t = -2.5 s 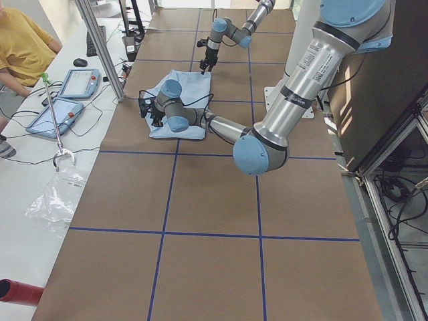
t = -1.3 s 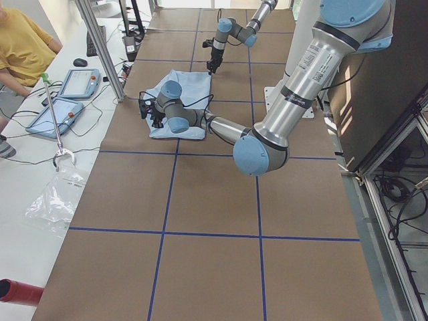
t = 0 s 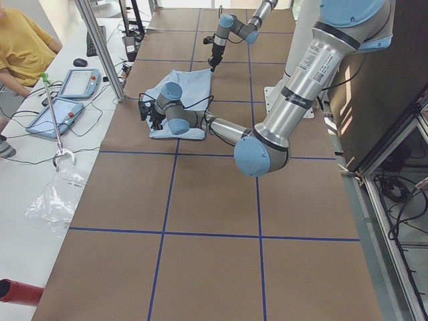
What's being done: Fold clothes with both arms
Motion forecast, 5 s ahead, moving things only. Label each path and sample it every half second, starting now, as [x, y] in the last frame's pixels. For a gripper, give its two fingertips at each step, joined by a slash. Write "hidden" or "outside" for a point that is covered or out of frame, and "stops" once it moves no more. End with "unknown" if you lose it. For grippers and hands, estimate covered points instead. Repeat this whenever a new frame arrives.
light blue shirt: [181, 104] [202, 94] [219, 88] [229, 89] [229, 89] [229, 89] [229, 89] [229, 89] [229, 89] [223, 93] [215, 98]
robot's left gripper: [153, 128]/[151, 122] [155, 124]/[153, 118] [180, 124]/[178, 117] [207, 124]/[203, 116] [222, 122]/[217, 114] [223, 119]/[218, 112] [224, 120]/[219, 114] [227, 123]/[221, 117] [227, 124]/[223, 118] [221, 119]/[221, 119] [190, 121]/[190, 121]
robot's right gripper: [213, 72]/[213, 72] [240, 68]/[240, 68] [271, 63]/[271, 63] [272, 65]/[276, 60] [239, 63]/[248, 58] [222, 66]/[230, 60] [219, 66]/[228, 60] stops

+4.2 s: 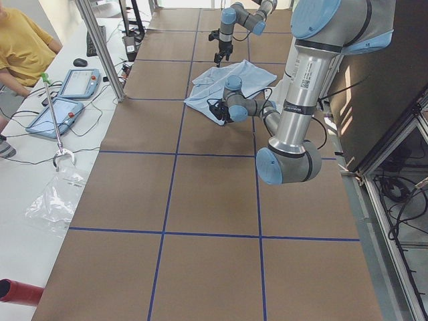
light blue shirt: [229, 89] [220, 95] [212, 100] [205, 104] stops
robot's left gripper: [226, 123]/[223, 119] [214, 120]/[214, 120] [176, 120]/[176, 120] [155, 116]/[155, 116] [164, 123]/[163, 115] [168, 130]/[169, 121] [169, 132]/[169, 123] [169, 132]/[169, 123] [169, 131]/[169, 121] [168, 128]/[169, 119] [169, 127]/[169, 118]
robot's right gripper: [219, 68]/[227, 61] [219, 68]/[227, 61] [219, 68]/[227, 62] [218, 70]/[226, 64] [220, 83]/[226, 78] [236, 93]/[236, 84] [243, 95]/[238, 85] [240, 96]/[235, 85] [234, 92]/[229, 81] [231, 82]/[227, 71] [233, 82]/[231, 72]

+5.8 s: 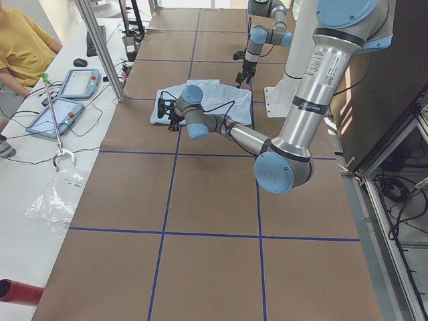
robot's left gripper: [170, 129]/[170, 120] [170, 130]/[170, 120] [170, 130]/[170, 120] [170, 130]/[170, 121] [170, 130]/[170, 121] [170, 130]/[170, 120] [172, 127]/[171, 118] [197, 119]/[194, 109] [225, 121]/[220, 112] [241, 124]/[236, 116] [247, 125]/[241, 118]
robot's right gripper: [239, 89]/[247, 84] [239, 89]/[250, 86] [241, 92]/[251, 88] [242, 92]/[251, 89] [243, 93]/[250, 91] [247, 92]/[247, 92] [249, 91]/[249, 91] stops

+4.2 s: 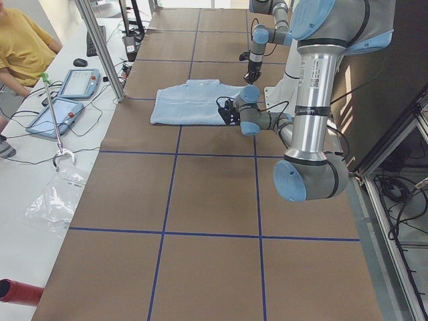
light blue shirt: [203, 104] [203, 104] [203, 104] [203, 104] [203, 104] [200, 103] [196, 103] [192, 102] [188, 102] [184, 102] [181, 103]
robot's left gripper: [232, 121]/[227, 113] [243, 124]/[238, 117] [249, 126]/[243, 119] [251, 125]/[247, 120] [251, 124]/[249, 121] [252, 112]/[252, 112] [240, 104]/[240, 104] [218, 96]/[218, 96] [192, 99]/[192, 99] [176, 102]/[176, 102] [165, 111]/[165, 111]
robot's right gripper: [250, 88]/[250, 88] [250, 89]/[250, 89] [250, 89]/[250, 89] [250, 89]/[250, 89] [250, 88]/[250, 88] [249, 86]/[249, 86] [239, 75]/[239, 75] [219, 65]/[219, 65] [198, 66]/[198, 66] [180, 70]/[180, 70] [171, 77]/[171, 77]

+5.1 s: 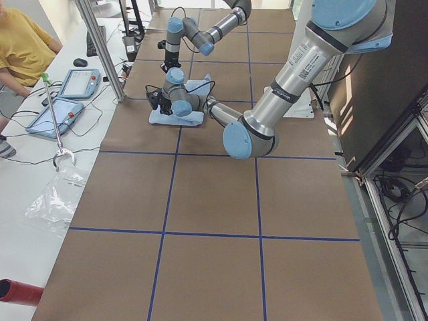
robot's left gripper: [162, 112]/[162, 112] [157, 117]/[157, 117] [156, 120]/[153, 113] [153, 121]/[151, 114] [151, 130]/[150, 122] [152, 133]/[150, 125] stops
robot's right gripper: [170, 79]/[170, 79] [168, 83]/[168, 83] [162, 83]/[169, 81] [163, 81]/[172, 78] [187, 91]/[196, 87] [199, 101]/[207, 97] [200, 103]/[206, 99] [199, 103]/[205, 100] [200, 104]/[205, 100] [199, 105]/[204, 102] [200, 105]/[202, 104]

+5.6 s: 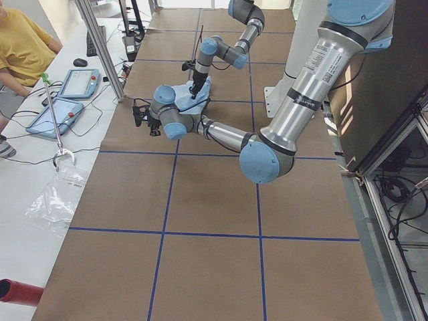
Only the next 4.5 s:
robot's left gripper: [152, 135]/[150, 127] [152, 136]/[151, 128] [153, 136]/[151, 128] [153, 135]/[151, 127] [153, 136]/[151, 127] [154, 138]/[153, 130] [153, 158]/[156, 149] [161, 191]/[171, 174] [179, 205]/[191, 188] [182, 216]/[194, 197]
robot's right gripper: [194, 100]/[194, 100] [181, 90]/[181, 90] [169, 86]/[169, 86] [167, 85]/[167, 85] [166, 86]/[168, 85] [162, 80]/[168, 73] [170, 59]/[175, 53] [185, 40]/[188, 34] [202, 24]/[202, 17] [210, 8]/[209, 2]

